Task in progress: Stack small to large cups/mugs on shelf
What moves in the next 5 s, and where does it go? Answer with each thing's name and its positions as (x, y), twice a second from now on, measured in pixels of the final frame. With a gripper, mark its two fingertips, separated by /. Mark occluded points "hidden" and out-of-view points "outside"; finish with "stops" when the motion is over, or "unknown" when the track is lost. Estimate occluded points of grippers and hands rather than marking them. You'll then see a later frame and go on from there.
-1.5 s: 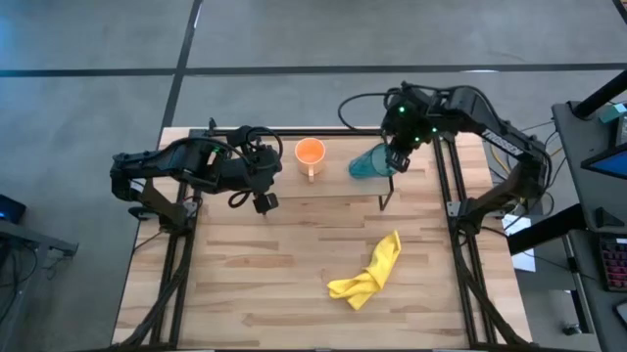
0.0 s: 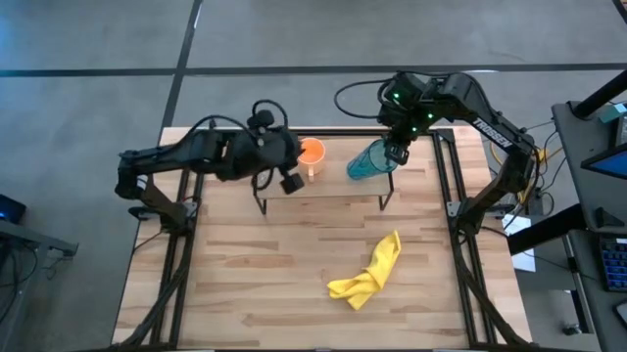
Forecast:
teal plastic tumbler: (371, 160) (371, 160) (371, 160) (372, 159) (374, 157) (372, 159) (365, 157) (360, 155) stops
robot's left gripper: (300, 143)/(302, 147) (324, 139)/(325, 140) (349, 147)/(349, 147) (360, 161)/(360, 161) (360, 162)/(360, 162) (359, 165)/(359, 165) (352, 163)/(352, 163) (341, 146)/(341, 146) (320, 139)/(320, 139) (316, 139)/(316, 139) (285, 131)/(285, 131)
robot's right gripper: (385, 145)/(385, 145) (385, 145)/(385, 145) (385, 145)/(385, 145) (385, 144)/(385, 144) (377, 138)/(377, 138) (374, 141)/(374, 141) (367, 138)/(367, 138) (364, 136)/(365, 133) (363, 132)/(365, 127) (361, 125)/(363, 121) (377, 160)/(377, 160)

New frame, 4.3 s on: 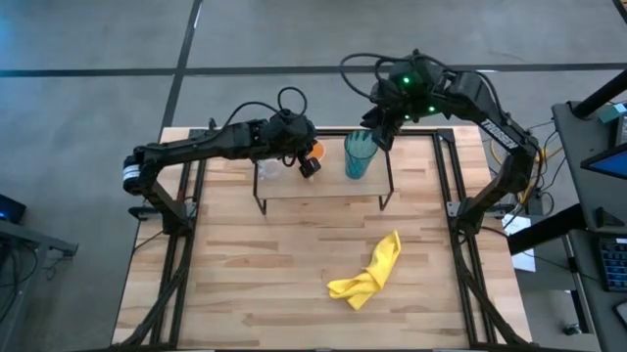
robot's left gripper: (316, 140)/(316, 140) (304, 135)/(304, 135) (240, 120)/(240, 120) (220, 135)/(220, 135) (213, 151)/(213, 151) (208, 166)/(208, 166) (207, 173)/(207, 173) (213, 175)/(213, 175) (224, 179)/(224, 179) (240, 195)/(240, 195) (246, 202)/(246, 202)
robot's right gripper: (361, 125)/(363, 120) (370, 150)/(370, 150) (391, 155)/(391, 155) (396, 162)/(396, 162) (410, 188)/(410, 188) (408, 200)/(408, 200) (414, 210)/(414, 210) (425, 212)/(425, 212) (413, 213)/(413, 213) stops

